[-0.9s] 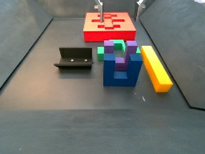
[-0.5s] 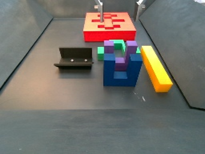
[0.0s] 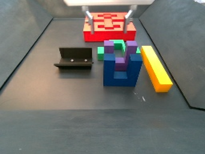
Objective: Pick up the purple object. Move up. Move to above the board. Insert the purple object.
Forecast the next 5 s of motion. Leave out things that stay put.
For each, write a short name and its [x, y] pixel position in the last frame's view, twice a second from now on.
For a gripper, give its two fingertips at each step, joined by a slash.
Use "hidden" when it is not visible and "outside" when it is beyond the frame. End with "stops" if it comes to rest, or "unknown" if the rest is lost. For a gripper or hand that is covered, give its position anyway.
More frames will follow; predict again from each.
purple U-shaped block: [120, 56] [120, 56] [120, 56] [120, 56] [120, 56] [119, 56] [118, 56] [117, 56] [117, 56] [113, 52] [118, 23]
gripper: [93, 32]/[123, 31] [83, 37]/[111, 38] [85, 36]/[112, 38] [89, 39]/[115, 40] [91, 43]/[117, 44] [92, 49]/[117, 49] [99, 50]/[111, 50] [99, 51]/[110, 51] [98, 51]/[110, 51] [95, 45]/[107, 46] [95, 17]/[109, 18]

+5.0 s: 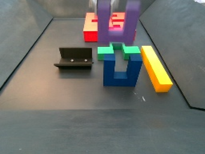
purple U-shaped block: [118, 23] hidden hidden hidden hidden hidden [107, 1] [108, 4] [108, 5] stops
gripper: [95, 17]/[109, 18] outside outside outside outside outside outside outside outside outside outside

